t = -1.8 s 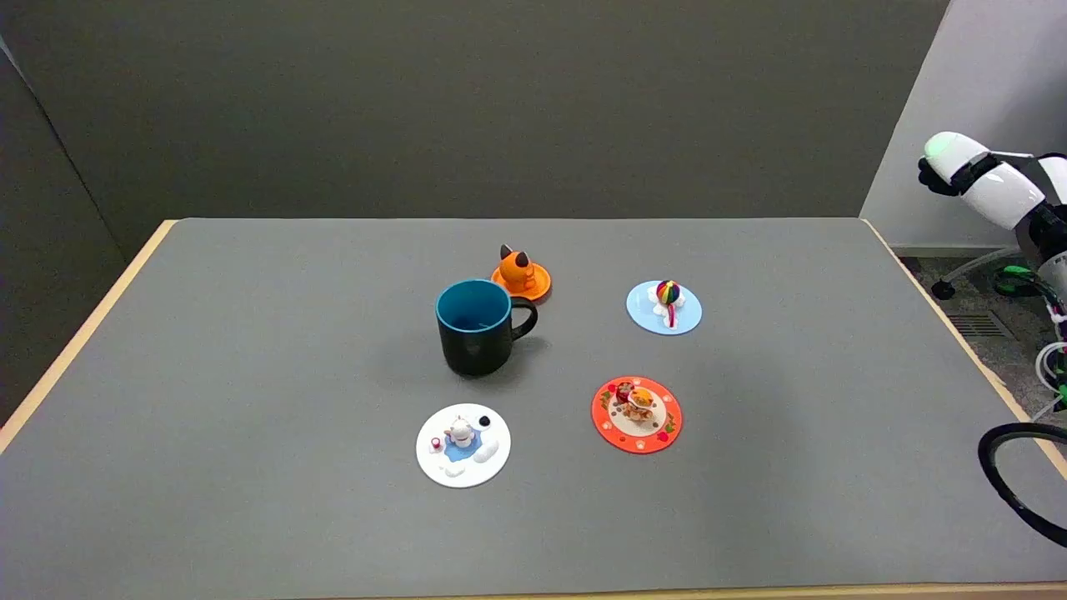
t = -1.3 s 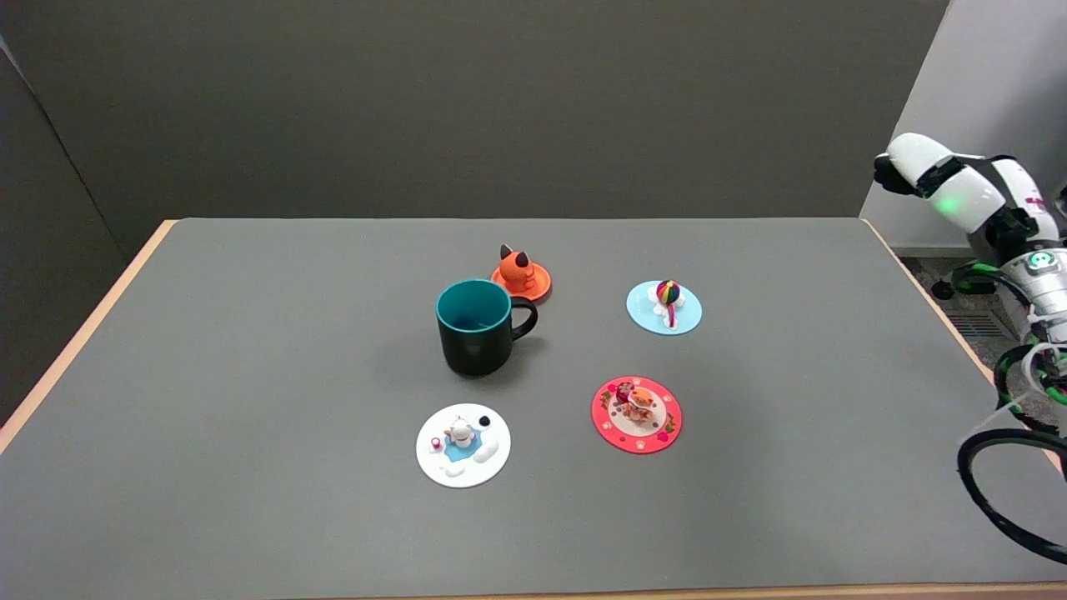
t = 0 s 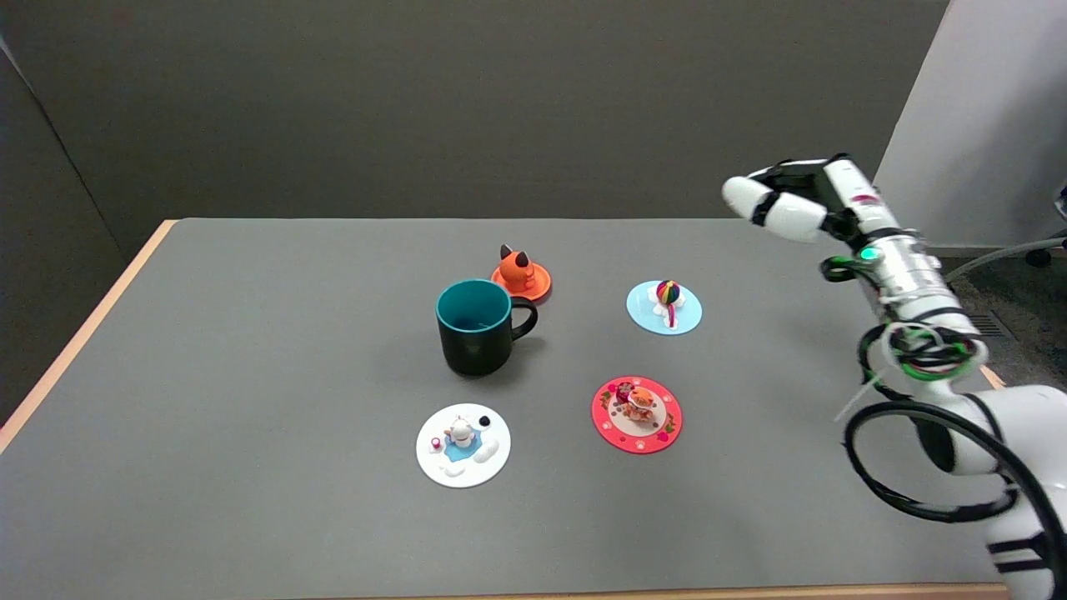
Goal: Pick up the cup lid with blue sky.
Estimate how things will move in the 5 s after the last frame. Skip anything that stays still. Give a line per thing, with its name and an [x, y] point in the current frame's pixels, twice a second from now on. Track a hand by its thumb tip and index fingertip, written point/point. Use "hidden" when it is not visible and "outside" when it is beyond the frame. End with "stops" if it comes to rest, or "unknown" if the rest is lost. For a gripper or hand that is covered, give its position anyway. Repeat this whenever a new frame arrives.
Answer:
white five-fingered robot hand: [729, 188]/[760, 180] [703, 208]/[739, 200] [677, 228]/[719, 219] [655, 250]/[702, 241] [648, 283]/[704, 269] [641, 291]/[704, 275] [640, 288]/[702, 272] [646, 291]/[702, 274] [653, 295]/[702, 276] [660, 297]/[702, 277] [667, 297]/[701, 278]

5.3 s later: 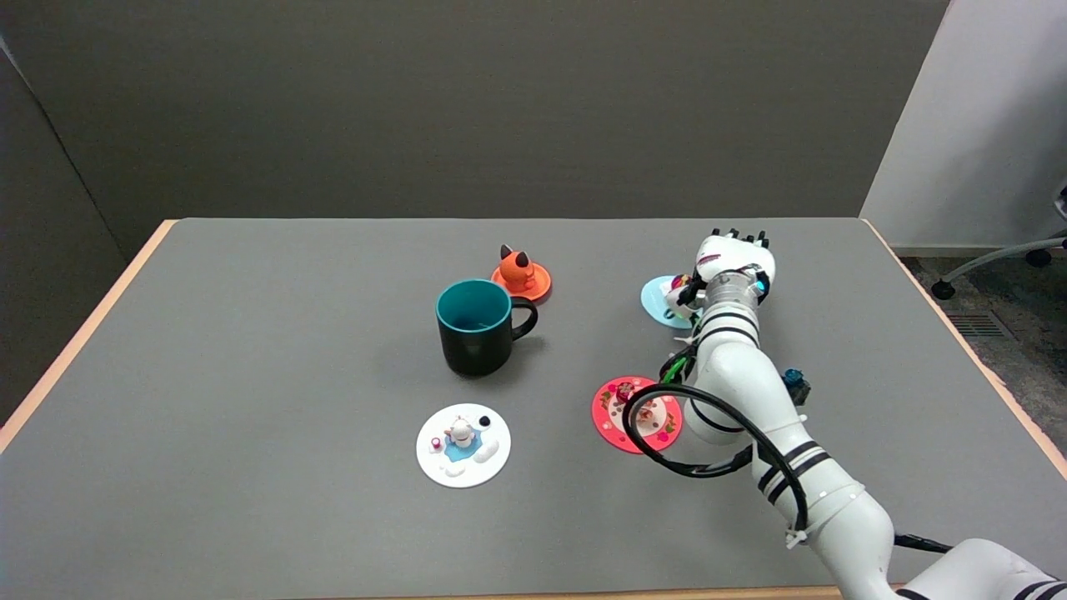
light blue cup lid with balloon: [679, 300] [680, 300] [679, 299] [679, 298] [679, 298] [679, 298] [679, 298] [680, 298] [686, 297] [682, 287] [657, 271]
white five-fingered robot hand: [672, 297]/[700, 278] [675, 294]/[700, 278] [675, 291]/[699, 277] [667, 295]/[699, 277] [657, 299]/[695, 277] [655, 299]/[692, 277] [660, 296]/[692, 277] [669, 292]/[693, 278] [677, 290]/[696, 277] [674, 282]/[689, 266] [651, 269]/[665, 248]

